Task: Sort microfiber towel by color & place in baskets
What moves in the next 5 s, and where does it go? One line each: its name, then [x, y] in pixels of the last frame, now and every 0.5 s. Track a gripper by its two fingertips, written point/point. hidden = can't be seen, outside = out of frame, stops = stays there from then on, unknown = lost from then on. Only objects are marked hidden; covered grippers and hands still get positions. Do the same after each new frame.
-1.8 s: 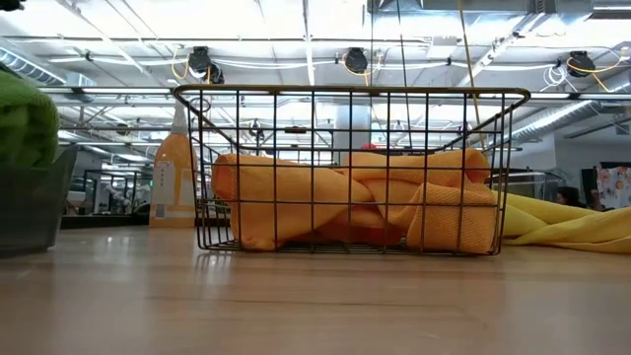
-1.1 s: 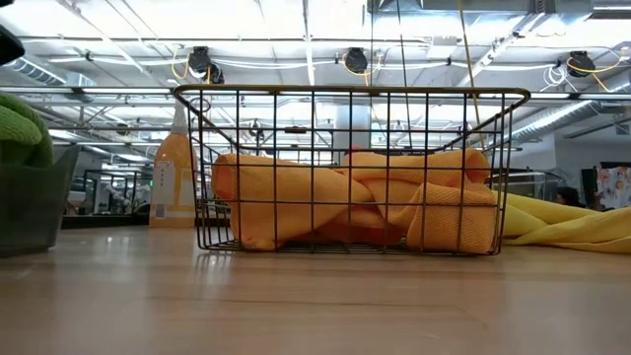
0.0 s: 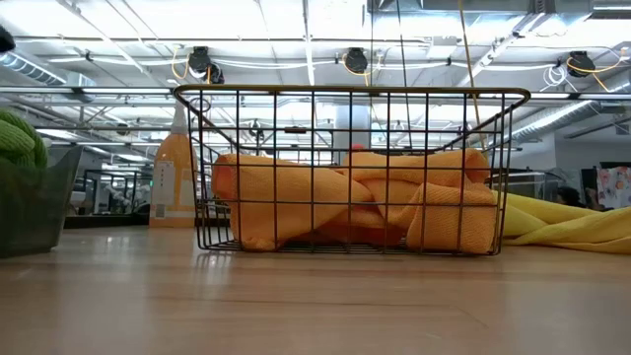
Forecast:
green microfiber towel: [18, 163] [7, 205] [10, 192] stops
green microfiber towel: hidden hidden hidden hidden hidden hidden hidden hidden [369, 130] [373, 90] [375, 57]
robot's left gripper: outside outside outside [90, 57]/[56, 35] [195, 19]/[193, 13] [213, 44]/[212, 41] [233, 36]/[229, 35] [239, 46]/[236, 44] [239, 45]/[236, 43] [252, 22]/[251, 15] [266, 19]/[268, 5]
robot's right gripper: outside outside outside [366, 84]/[368, 86] [381, 164]/[379, 161] [386, 201]/[381, 196] [389, 230]/[384, 225] [388, 227]/[388, 227] [379, 147]/[379, 147] [387, 66]/[387, 66] [401, 5]/[401, 5]

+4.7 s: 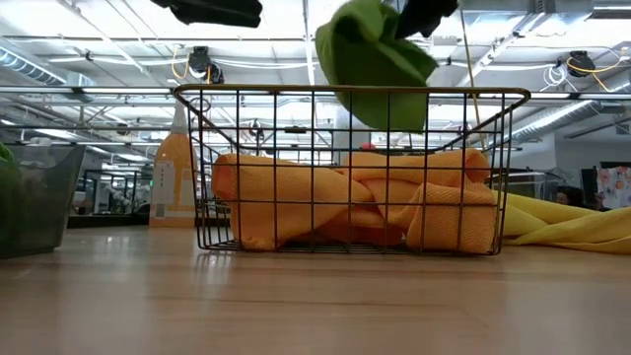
green microfiber towel: [376, 63] [375, 52] [375, 42] [352, 35] [331, 26] [328, 15] [314, 11] [319, 12] [347, 5] [354, 4] [355, 3]
robot's left gripper: [257, 16]/[257, 6] [267, 1]/outside outside outside outside outside outside outside outside outside outside
robot's right gripper: [389, 42]/[389, 42] outside outside outside outside outside outside outside outside outside outside

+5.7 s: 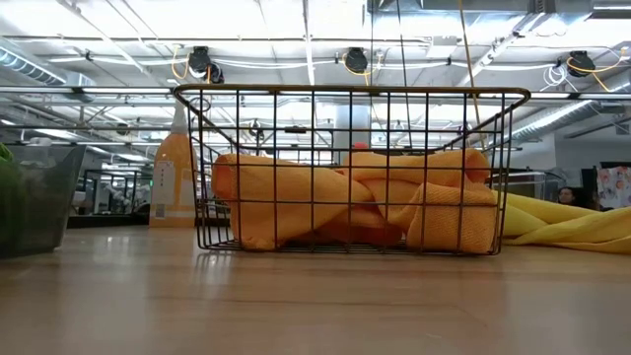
green microfiber towel: [9, 195] [9, 195] [9, 195] [9, 195] [9, 195] [9, 195] [9, 204] [19, 214] stops
green microfiber towel: hidden hidden hidden hidden hidden [24, 47] [12, 105] [16, 152] [19, 149] [12, 134] [16, 139]

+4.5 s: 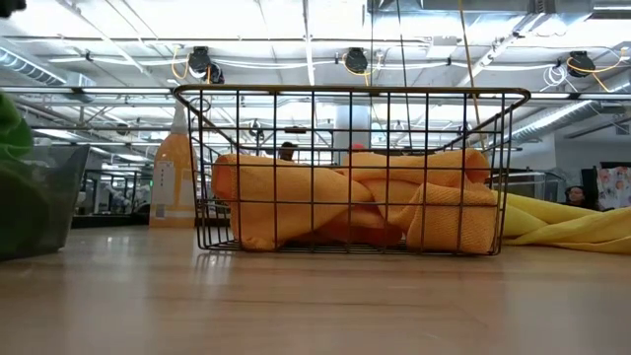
green microfiber towel: [12, 134] [16, 139] [20, 143] [24, 148] [23, 151] [21, 150] [18, 141] [16, 136] stops
robot's left gripper: outside outside outside outside outside outside outside [12, 49]/outside outside [190, 27]/outside [215, 6]/outside
robot's right gripper: outside outside outside outside outside outside outside outside [625, 99]/[584, 99] [604, 192]/[584, 172] [520, 222]/[521, 197]

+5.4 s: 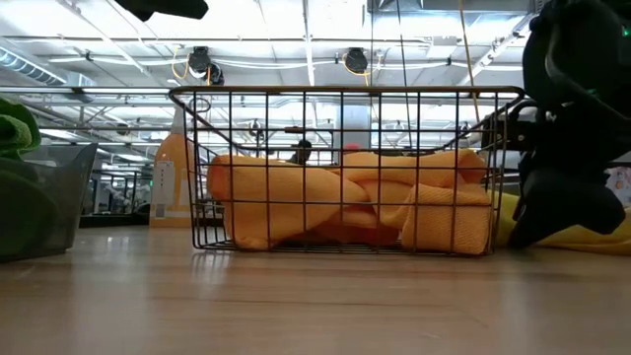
yellow microfiber towel: [562, 225] [560, 221] [549, 170] [536, 107] [523, 44] [477, 18] [396, 6] [377, 10] hidden hidden [322, 39]
robot's left gripper: [203, 8]/outside [203, 8]/outside outside outside outside outside outside outside outside outside outside
robot's right gripper: [514, 245]/[514, 230] [545, 238]/[545, 237] [609, 107]/[609, 107] outside outside outside outside outside outside outside outside

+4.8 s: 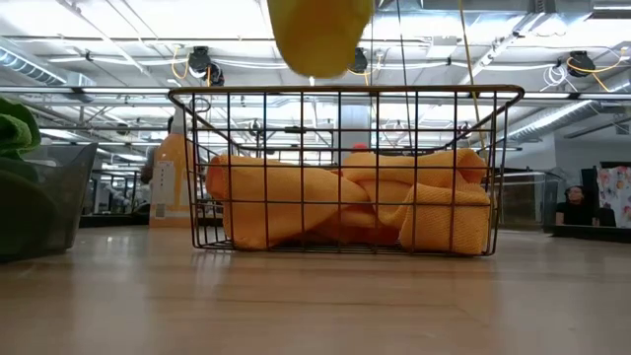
yellow microfiber towel: [319, 32] [326, 49] [340, 42] [353, 35] hidden hidden hidden [491, 61] [482, 109] [486, 168] [494, 195]
robot's right gripper: outside outside outside outside outside outside outside [478, 21]/[478, 20] [462, 117]/[462, 117] [471, 160]/[471, 160] [484, 192]/[485, 191]

